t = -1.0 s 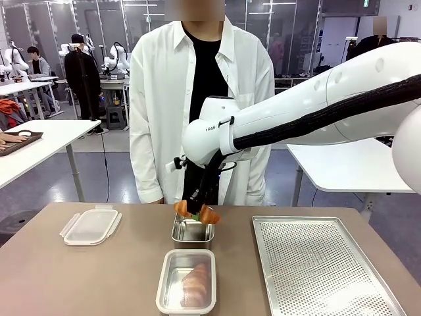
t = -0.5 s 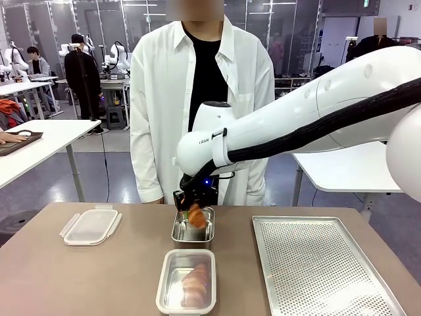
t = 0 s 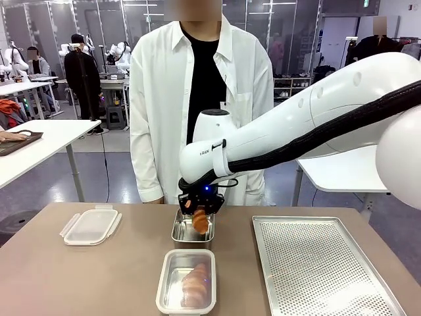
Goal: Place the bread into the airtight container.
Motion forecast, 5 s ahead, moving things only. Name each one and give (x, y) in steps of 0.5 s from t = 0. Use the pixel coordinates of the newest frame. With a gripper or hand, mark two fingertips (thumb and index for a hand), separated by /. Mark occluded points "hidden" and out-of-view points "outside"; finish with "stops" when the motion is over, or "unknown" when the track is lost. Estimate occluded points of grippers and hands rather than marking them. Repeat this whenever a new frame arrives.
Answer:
golden croissant: (200, 221) (197, 221) (195, 224) (194, 230) stops
translucent plastic lid: (91, 226) (91, 226) (91, 226) (91, 226) (91, 226) (91, 226) (91, 226) (91, 226) (93, 225) (103, 222) (197, 194)
human hand on the left: (162, 210)/(158, 218) (162, 210)/(157, 218) (161, 210)/(156, 218) (160, 209)/(155, 217) (159, 209)/(155, 217) (159, 209)/(154, 217) (157, 209)/(153, 217) (152, 207)/(148, 214) (139, 197)/(133, 203) (130, 200)/(121, 206) (176, 190)/(170, 199)
human hand on the right: outside outside outside outside outside outside outside outside (231, 206)/(233, 215) (218, 183)/(216, 195) (216, 191)/(224, 201)
robot's right gripper: (203, 221)/(194, 221) (202, 225)/(188, 225) (208, 220)/(181, 220) (208, 220)/(182, 220) (208, 220)/(181, 220) (208, 220)/(181, 220) (208, 220)/(181, 220) (214, 210)/(187, 211) (272, 181)/(247, 184) (359, 159)/(338, 159) (399, 139)/(378, 139)

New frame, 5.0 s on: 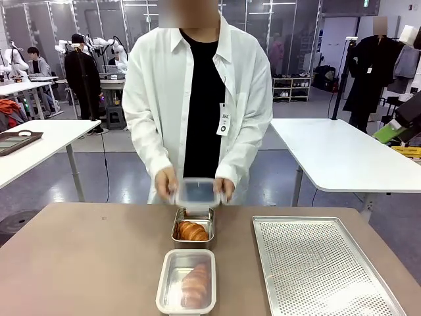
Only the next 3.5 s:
translucent plastic lid: (197, 194) (193, 223) stops
human hand on the left: (176, 190)/(170, 199) (178, 219)/(168, 230) (178, 220)/(172, 228) (191, 236)/(185, 245) (199, 238)/(201, 247) (191, 229)/(189, 240) (147, 202)/(143, 209) (143, 197)/(139, 201)
human hand on the right: (216, 191)/(224, 201) (210, 221)/(222, 230) (210, 222)/(218, 232) (191, 202)/(189, 217) (193, 208)/(191, 218) (205, 199)/(208, 209) (253, 165)/(268, 176) (239, 176)/(244, 181)

